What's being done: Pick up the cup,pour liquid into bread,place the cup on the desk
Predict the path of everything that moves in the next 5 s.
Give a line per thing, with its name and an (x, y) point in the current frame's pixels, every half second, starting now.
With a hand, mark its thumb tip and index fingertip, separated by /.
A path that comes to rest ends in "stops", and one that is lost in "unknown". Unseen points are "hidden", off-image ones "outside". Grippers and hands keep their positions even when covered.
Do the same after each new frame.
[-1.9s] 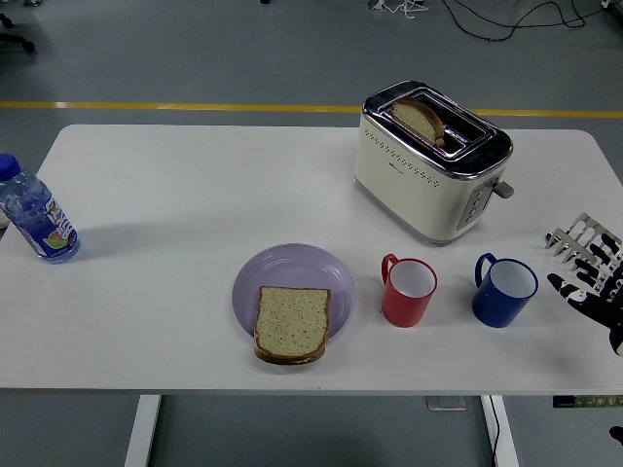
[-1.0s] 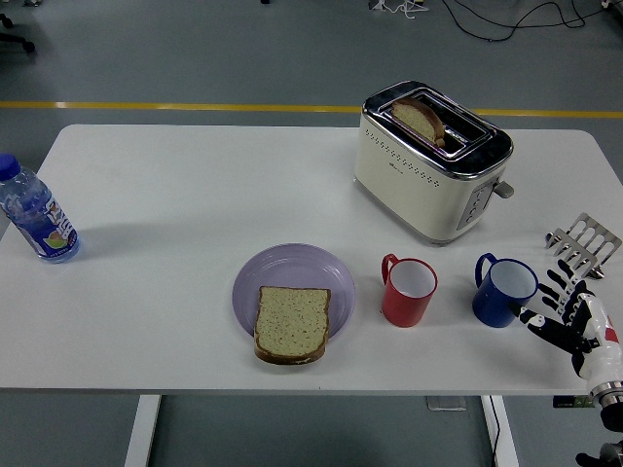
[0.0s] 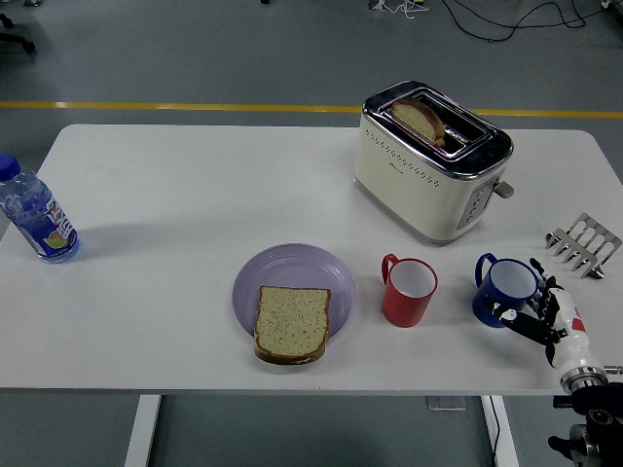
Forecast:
blue mug: (504, 291) (504, 291) (504, 291) (504, 291) (505, 289) (506, 286) (513, 279) (516, 264) (504, 233) (453, 207) (391, 198)
right robot hand: (485, 301)/(532, 260) (476, 297)/(524, 258) (476, 294)/(523, 258) (478, 294)/(521, 259) (480, 291)/(522, 259) (482, 288)/(523, 261) (490, 276)/(537, 258) (494, 260)/(545, 245) (479, 233)/(533, 208) (425, 212)/(475, 173) (364, 215)/(405, 162)

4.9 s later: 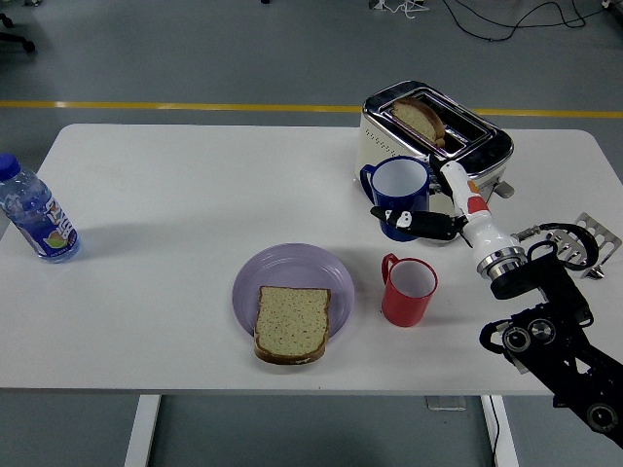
blue mug: (400, 197) (353, 202) (331, 225) (329, 228) (328, 230) (322, 227) (328, 207) (399, 193) (486, 183) (536, 197) (551, 218)
right robot hand: (373, 210)/(418, 161) (331, 233)/(356, 168) (323, 258)/(319, 197) (327, 258)/(310, 203) (328, 260)/(306, 208) (318, 259)/(302, 203) (311, 242)/(320, 174) (373, 207)/(412, 155) (457, 184)/(510, 150) (506, 197)/(565, 169) (519, 219)/(581, 194)

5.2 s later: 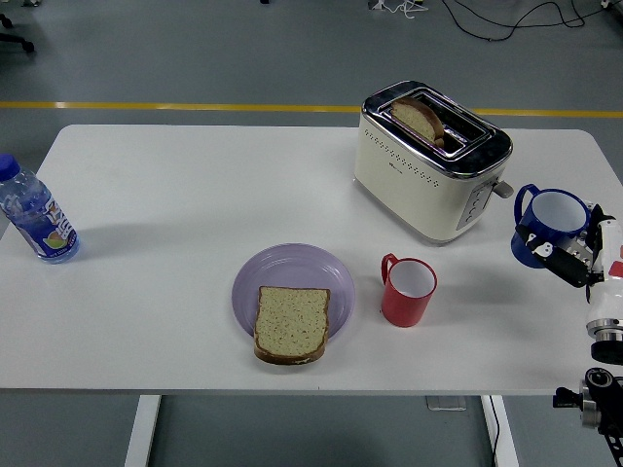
blue mug: (549, 227) (541, 253) (530, 272) (519, 280) (510, 287) (509, 286) (513, 285) stops
right robot hand: (518, 229)/(580, 203) (511, 254)/(569, 231) (501, 272)/(556, 251) (491, 281)/(542, 258) (483, 287)/(531, 263) (483, 286)/(528, 259) (487, 284)/(524, 250) (485, 285)/(529, 244) (492, 292)/(536, 241) (500, 297)/(541, 235) (502, 279)/(550, 218)

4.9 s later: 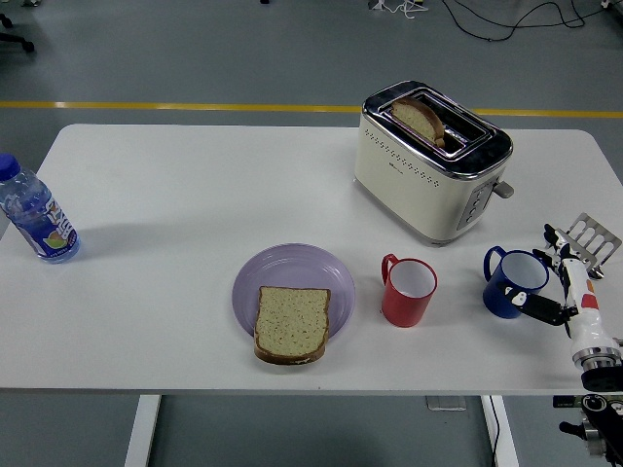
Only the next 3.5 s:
right robot hand: (500, 286)/(546, 227) (506, 252)/(564, 185) (551, 187)/(614, 133) (610, 146)/(621, 136) outside outside outside (605, 207)/(619, 194)

